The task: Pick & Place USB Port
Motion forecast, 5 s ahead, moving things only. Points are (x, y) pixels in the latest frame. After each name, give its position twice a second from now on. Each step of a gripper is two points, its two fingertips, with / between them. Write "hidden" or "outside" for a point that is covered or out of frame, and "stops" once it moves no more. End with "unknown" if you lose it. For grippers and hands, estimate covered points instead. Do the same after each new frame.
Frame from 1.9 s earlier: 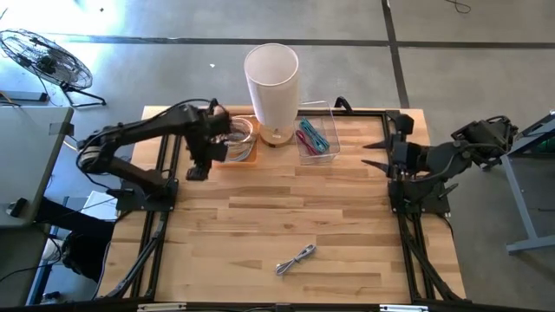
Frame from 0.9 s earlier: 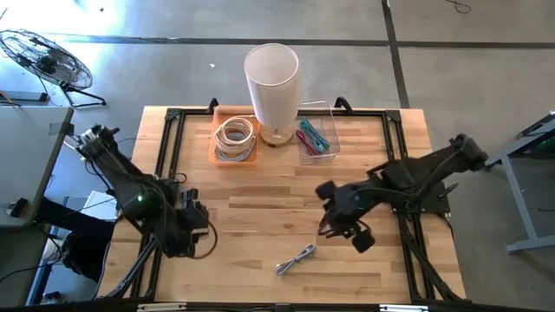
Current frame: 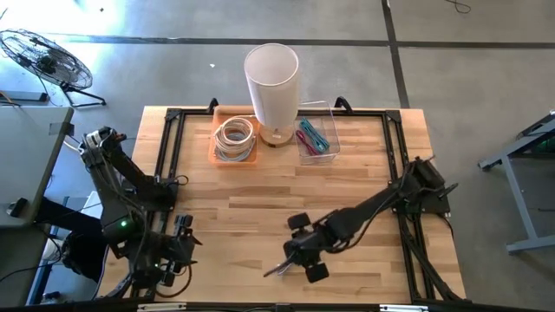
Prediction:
grey bundled USB cable: (296, 259) (296, 259) (296, 259) (296, 259) (295, 259) (295, 258) hidden hidden (319, 145) (316, 144) (314, 143)
robot's left gripper: (202, 245)/(197, 261) (203, 247)/(197, 263) (203, 248)/(197, 264) (203, 247)/(197, 263) (203, 247)/(197, 263) (204, 246)/(199, 261) (214, 228)/(213, 245) (215, 221)/(216, 237) (215, 226)/(214, 242) (214, 223)/(213, 239) (211, 218)/(211, 235)
robot's right gripper: (297, 259)/(294, 250) (295, 259)/(293, 250) (297, 263)/(295, 254) (301, 261)/(297, 252) (303, 261)/(300, 253) (301, 255)/(300, 254) (305, 227)/(305, 227) (324, 155)/(324, 155) (329, 129)/(329, 129) (325, 126)/(330, 124) (301, 147)/(305, 143)

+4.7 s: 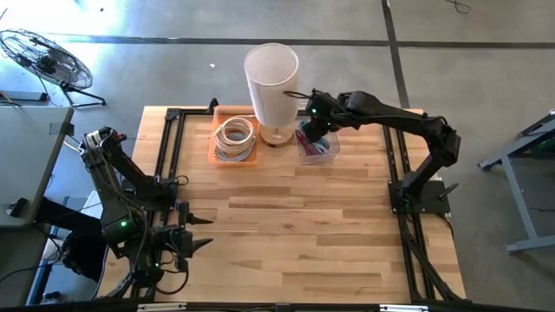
robot's left gripper: (213, 223)/(213, 239) (209, 213)/(208, 229) (215, 193)/(215, 200) (201, 150)/(201, 150) (182, 132)/(182, 132) (195, 154)/(195, 154) (199, 173)/(199, 173) (206, 198)/(206, 198) (211, 207)/(211, 207) (213, 202)/(213, 202) (216, 196)/(216, 196)
robot's right gripper: (322, 126)/(329, 122) (300, 157)/(303, 152) (315, 157)/(315, 156) (356, 132)/(356, 132) (415, 140)/(415, 140) (414, 162)/(414, 162) (372, 176)/(372, 176) (355, 176)/(355, 176) (353, 179)/(353, 179) (349, 177)/(349, 177) (350, 170)/(350, 170)

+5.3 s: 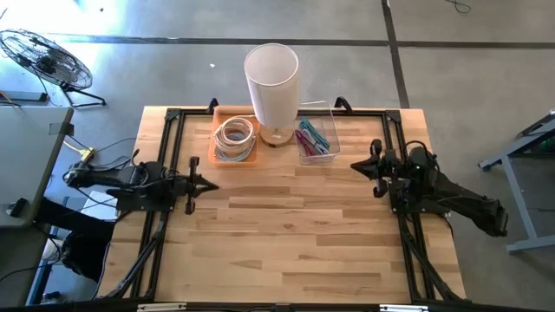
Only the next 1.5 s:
robot's left gripper: (218, 190)/(218, 190) (220, 172)/(220, 172) stops
robot's right gripper: (350, 167)/(350, 167) (350, 157)/(350, 157) stops

